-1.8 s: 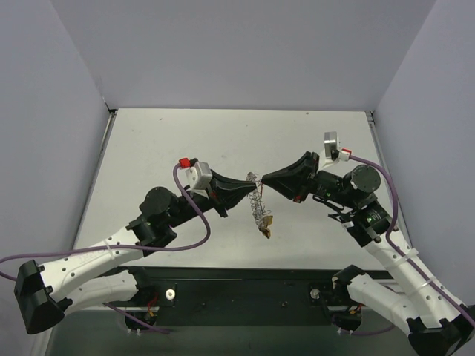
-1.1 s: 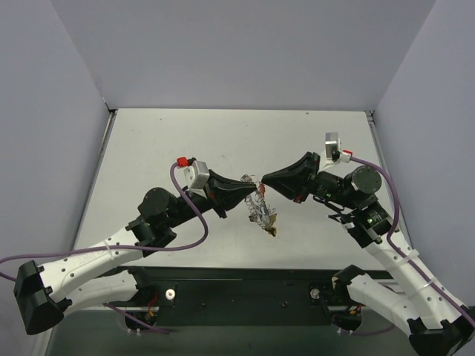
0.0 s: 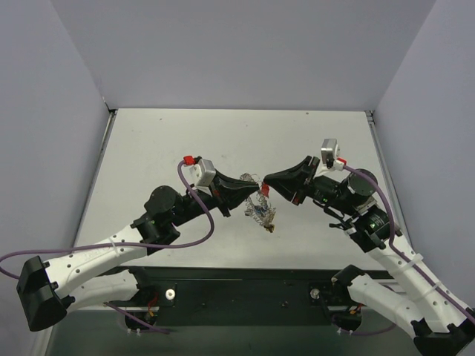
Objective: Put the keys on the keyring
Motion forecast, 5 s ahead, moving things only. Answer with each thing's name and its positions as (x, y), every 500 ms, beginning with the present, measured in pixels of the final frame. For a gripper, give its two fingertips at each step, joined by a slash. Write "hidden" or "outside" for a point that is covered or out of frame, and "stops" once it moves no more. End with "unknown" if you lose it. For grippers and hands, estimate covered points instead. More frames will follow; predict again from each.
large metal keyring with keys: (258, 202) (258, 202) (258, 202) (259, 199) (254, 198) (246, 202) (233, 201) (220, 198) (219, 198) (216, 199) (213, 200)
key with red tag: (265, 190) (265, 190) (265, 190) (264, 193) (268, 196) (266, 202) (260, 222) (260, 235) (260, 239) hidden hidden
robot's left gripper: (258, 185)/(258, 185) (258, 185)/(258, 185) (258, 185)/(258, 185) (257, 180)/(257, 180) (251, 180)/(251, 180) (247, 186)/(247, 186) (224, 185)/(224, 185) (216, 184)/(216, 184) (213, 183)/(213, 183) (211, 184)/(211, 184) (208, 185)/(208, 185)
robot's right gripper: (265, 176)/(265, 176) (264, 176)/(264, 176) (264, 176)/(264, 176) (265, 183)/(265, 183) (270, 184)/(270, 184) (269, 187)/(269, 187) (264, 224)/(264, 224) (262, 232)/(262, 232) (258, 229)/(261, 227) (251, 240)/(257, 235) (254, 244)/(259, 239)

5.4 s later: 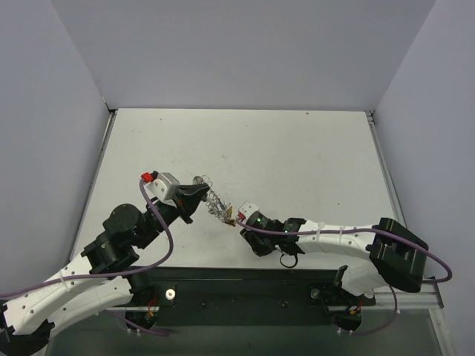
large metal keyring with keys: (212, 200) (211, 201) (212, 200) (212, 202) (227, 214) (235, 227) (241, 232) (249, 228) stops
robot's left gripper: (208, 185)/(208, 185) (208, 185)/(208, 185) (209, 185)/(209, 185) (209, 186)/(209, 186) (224, 201)/(224, 201) (234, 213)/(234, 213) (241, 218)/(241, 218) (246, 217)/(246, 217) (248, 213)/(248, 213) stops
robot's right gripper: (256, 245)/(261, 240) (255, 246)/(259, 242) (253, 242)/(253, 242) (259, 226)/(259, 226) (260, 217)/(260, 217) (258, 219)/(258, 219) (257, 222)/(257, 222) (255, 214)/(255, 214) stops

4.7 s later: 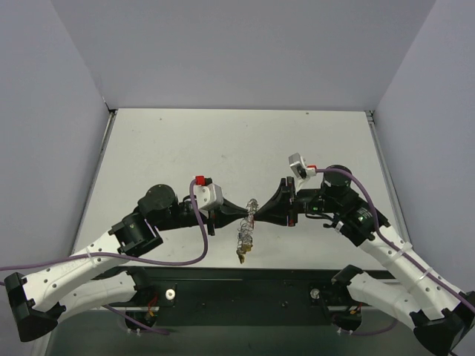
large metal keyring with keys: (247, 228) (248, 228) (247, 224) (246, 220) (248, 220) (250, 221) (250, 222) (246, 216) stops
key with red tag: (252, 222) (253, 221) (254, 219) (254, 216) (253, 212) (253, 210) (254, 207) (253, 208) (249, 205) stops
robot's left gripper: (248, 213)/(248, 213) (247, 212)/(247, 212) (246, 208)/(246, 208) (247, 206)/(247, 206) (247, 206)/(247, 206) (247, 206)/(247, 206) (247, 206)/(247, 206) (245, 202)/(245, 202) stops
robot's right gripper: (254, 215)/(254, 215) (255, 214)/(255, 214) (257, 214)/(257, 214) (255, 208)/(255, 208) (254, 205)/(254, 205) (254, 203)/(254, 203) (255, 201)/(255, 201) (257, 200)/(257, 200) (250, 199)/(250, 199) stops

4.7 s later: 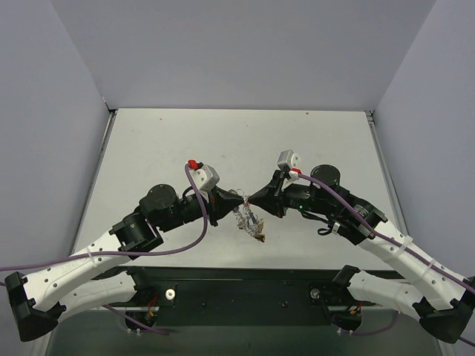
large metal keyring with keys: (246, 214) (246, 213) (249, 215) (244, 217) (242, 208) (238, 210) (233, 217) (234, 223) (232, 217) (233, 217) (238, 221)
key with red tag: (247, 203) (248, 202) (250, 200) (254, 203) (251, 204) (247, 207) (242, 209) (241, 212) (243, 212) stops
robot's left gripper: (243, 199)/(243, 199) (243, 199)/(243, 199) (245, 198)/(245, 198) (242, 203)/(242, 203) (239, 195)/(239, 195) (234, 208)/(234, 208) stops
robot's right gripper: (249, 197)/(249, 197) (249, 196)/(249, 196) (251, 192)/(251, 192) (255, 195)/(255, 195) (252, 202)/(252, 202) (245, 196)/(245, 196) (240, 202)/(240, 202) (240, 204)/(240, 204) (241, 205)/(241, 205) (243, 207)/(243, 207) (247, 207)/(247, 207)

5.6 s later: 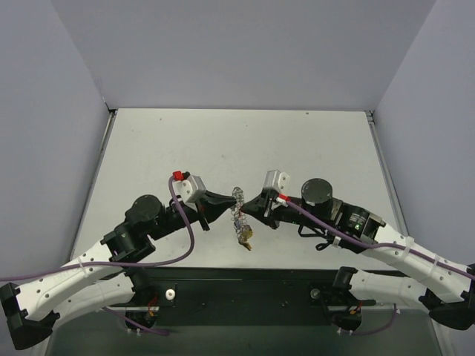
key with red tag: (241, 212) (240, 202) (239, 199) (241, 196) (240, 202) stops
robot's right gripper: (240, 206)/(240, 206) (242, 194)/(242, 194) stops

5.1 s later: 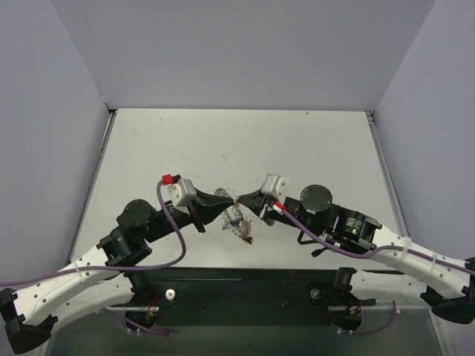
large metal keyring with keys: (233, 214) (237, 214) (203, 201) stops
key with red tag: (238, 202) (238, 202) (254, 228) (249, 257) (247, 259) (247, 259) (247, 259) (244, 258) (242, 254) (242, 249) (242, 249)
robot's left gripper: (233, 200)/(233, 200) (231, 200)/(231, 200) (203, 193)/(203, 193) (196, 186)/(196, 186) stops
robot's right gripper: (239, 197)/(239, 197) (240, 198)/(240, 198) (255, 222)/(255, 222) (252, 247)/(260, 238) (244, 248)/(250, 242) (243, 249)/(247, 247) (245, 254)/(249, 253) (244, 254)/(247, 254) (241, 248)/(241, 248) (240, 241)/(244, 240) (239, 241)/(245, 240)

